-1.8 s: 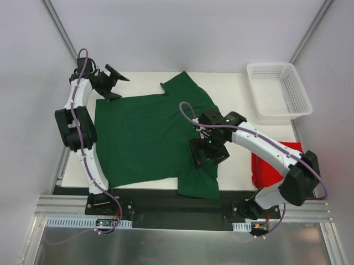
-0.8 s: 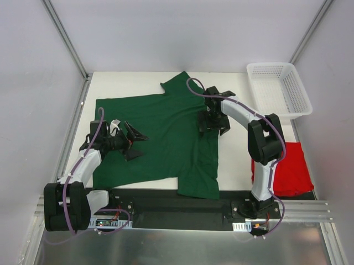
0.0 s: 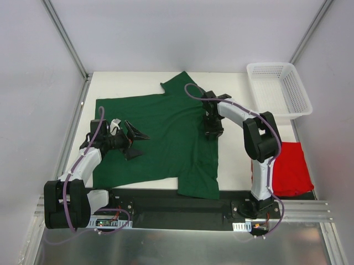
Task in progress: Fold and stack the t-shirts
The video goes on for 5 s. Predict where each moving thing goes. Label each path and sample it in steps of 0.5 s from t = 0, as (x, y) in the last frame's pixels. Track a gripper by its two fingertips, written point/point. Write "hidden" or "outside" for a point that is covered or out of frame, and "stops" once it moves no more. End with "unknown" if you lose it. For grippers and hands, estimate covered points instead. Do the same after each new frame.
green t-shirt: (161, 138) (161, 138) (162, 138) (164, 138) (168, 139) (167, 137) (166, 130) (161, 128) (157, 131) (158, 131) (163, 131)
robot's left gripper: (143, 151)/(149, 136) (144, 152)/(149, 137) (144, 152)/(149, 137) (144, 152)/(149, 137) (144, 153)/(149, 137) (140, 142)/(147, 127) (140, 124)/(146, 108) (129, 128)/(136, 112) (125, 133)/(133, 117) (123, 121)/(130, 105) (128, 144)/(135, 128)
robot's right gripper: (208, 139)/(214, 139) (209, 139)/(209, 139) (217, 140)/(218, 140) (227, 138)/(227, 138) (224, 139)/(242, 135) (194, 132)/(210, 131) (196, 157)/(212, 155) (199, 134)/(217, 132) (198, 124)/(214, 124) (181, 126)/(195, 126) (181, 123)/(195, 127)

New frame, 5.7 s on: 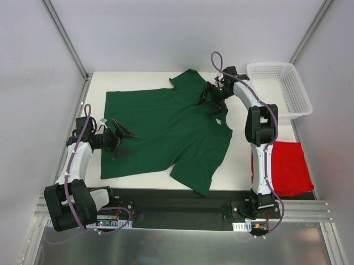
robot's left gripper: (130, 151)/(137, 135) (130, 142)/(136, 127) (132, 145)/(137, 129) (133, 146)/(138, 130) (133, 147)/(138, 131) (132, 145)/(138, 129) (129, 143)/(136, 127) (129, 131)/(136, 116) (129, 131)/(135, 116) (134, 136)/(141, 121) (138, 158)/(145, 142)
robot's right gripper: (196, 105)/(208, 114) (198, 157)/(215, 152) (201, 161)/(218, 154) (197, 172)/(213, 166) (206, 183)/(222, 176) (213, 185)/(229, 177) (204, 187)/(221, 180) (205, 191)/(222, 183) (195, 151)/(212, 145) (199, 140)/(216, 136) (202, 132)/(218, 128)

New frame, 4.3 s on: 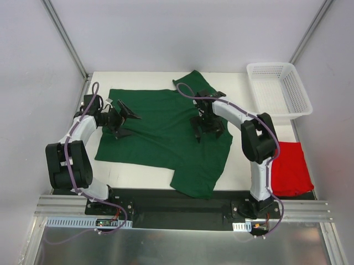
robot's left gripper: (133, 132)/(140, 117) (137, 149)/(144, 134) (138, 164)/(146, 148) (139, 166)/(147, 150) (140, 167)/(147, 151) (136, 157)/(145, 142) (133, 160)/(143, 145) (129, 164)/(140, 150) (125, 166)/(137, 151) (123, 113)/(134, 99) (127, 117)/(137, 104)
robot's right gripper: (200, 142)/(216, 138) (200, 133)/(216, 129) (206, 128)/(222, 126) (206, 126)/(222, 125) (206, 127)/(222, 126) (200, 130)/(216, 129) (198, 126)/(215, 126) (196, 126)/(213, 126) (197, 125)/(214, 125) (197, 129)/(214, 129) (189, 131)/(204, 133)

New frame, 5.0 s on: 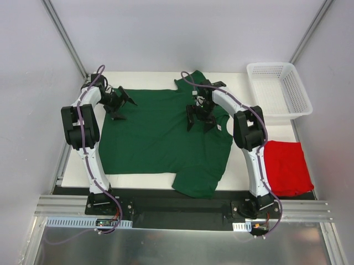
green t-shirt: (171, 134) (171, 134) (172, 134) (174, 133) (174, 132) (174, 130) (174, 129) stops
robot's left gripper: (127, 118)/(137, 104) (130, 115)/(139, 102) (130, 115)/(139, 102) (130, 105)/(138, 90) (131, 104)/(138, 90) (131, 101)/(138, 87) (132, 98)/(138, 84) (133, 98)/(138, 84) (133, 101)/(138, 86) (133, 101)/(139, 87) (130, 105)/(138, 91)
robot's right gripper: (189, 131)/(204, 132) (192, 127)/(207, 131) (205, 113)/(221, 117) (212, 112)/(227, 118) (212, 113)/(226, 118) (211, 112)/(226, 118) (214, 105)/(228, 113) (219, 103)/(233, 109) (216, 103)/(231, 108) (223, 100)/(238, 105) (222, 98)/(236, 103)

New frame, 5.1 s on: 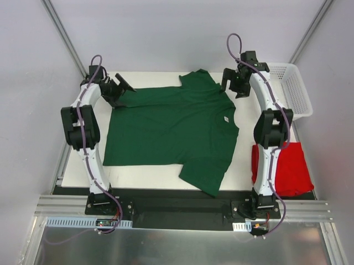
robot's left gripper: (127, 104)/(136, 90) (128, 141)/(139, 128) (129, 153)/(136, 139) (128, 148)/(134, 134) (128, 148)/(134, 133) (127, 147)/(134, 133) (115, 154)/(125, 138) (102, 166)/(113, 149) (99, 170)/(110, 153) (99, 170)/(110, 154) (101, 166)/(109, 155)
robot's right gripper: (220, 93)/(236, 97) (223, 139)/(241, 142) (215, 168)/(229, 174) (209, 187)/(223, 192) (204, 192)/(216, 194) (208, 189)/(211, 189) (208, 190)/(211, 190) (205, 193)/(208, 193) (203, 193)/(206, 193) stops

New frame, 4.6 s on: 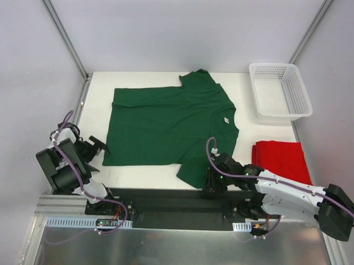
green t-shirt: (176, 129) (176, 129) (176, 129) (176, 128) (176, 128) (176, 128) (176, 130) (176, 133) stops
robot's left gripper: (99, 170)/(110, 154) (102, 164)/(108, 157) (104, 162)/(107, 158) (106, 160)/(107, 160) (106, 158)/(107, 158) (104, 155)/(105, 155) (106, 156)/(106, 155) (107, 158)/(107, 158) (108, 160)/(108, 160) (109, 159)/(109, 158) (108, 151)/(108, 151)
robot's right gripper: (202, 192)/(205, 193) (203, 194)/(206, 194) (205, 194)/(207, 194) (207, 194)/(207, 194) (208, 187)/(208, 187) (216, 179)/(216, 179) (221, 180)/(221, 180) (227, 187)/(228, 187) (227, 192)/(227, 192) (225, 183)/(225, 183) (229, 169)/(229, 169)

